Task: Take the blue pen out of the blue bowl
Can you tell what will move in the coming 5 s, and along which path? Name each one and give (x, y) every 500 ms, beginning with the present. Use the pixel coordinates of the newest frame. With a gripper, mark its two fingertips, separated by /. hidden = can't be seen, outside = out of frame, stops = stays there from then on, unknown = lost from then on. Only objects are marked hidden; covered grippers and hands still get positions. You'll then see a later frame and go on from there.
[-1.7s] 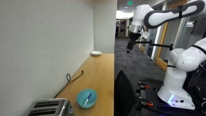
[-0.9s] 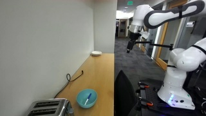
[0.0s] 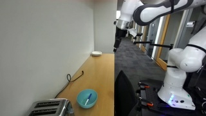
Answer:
gripper: (117, 47)/(115, 51) (115, 47)/(112, 51) (113, 50)/(111, 54) (104, 63)/(102, 69) (99, 77)/(99, 84) (95, 80)/(96, 87) (95, 80)/(96, 87) (94, 86)/(99, 93) (84, 89)/(92, 95) (76, 90)/(85, 94) (77, 91)/(86, 94)

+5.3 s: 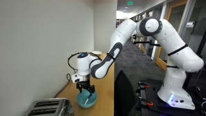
blue and white pen: (88, 99) (92, 100) (92, 100) (93, 101) (91, 100) (91, 100) (88, 100) (87, 99) (87, 96) (89, 91) (93, 85)
blue bowl: (87, 98) (91, 99) (92, 99) (92, 99) (91, 99) stops
gripper: (81, 92)/(90, 95) (89, 98)/(99, 100) (88, 98)/(98, 100) (85, 96)/(94, 98) (85, 98)/(94, 100) (88, 100)/(94, 102) (87, 101)/(88, 101) (86, 100)/(87, 101) (87, 97)/(88, 97) (88, 92)/(89, 93) (92, 87)/(94, 87)

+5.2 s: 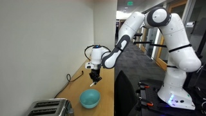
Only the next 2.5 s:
blue and white pen: (94, 83) (91, 85) (87, 87) (84, 89) stops
gripper: (94, 83)/(95, 84) (90, 82)/(91, 83) (83, 84)/(83, 85) (81, 84)/(83, 87) (77, 85)/(82, 90) (81, 83)/(88, 88)

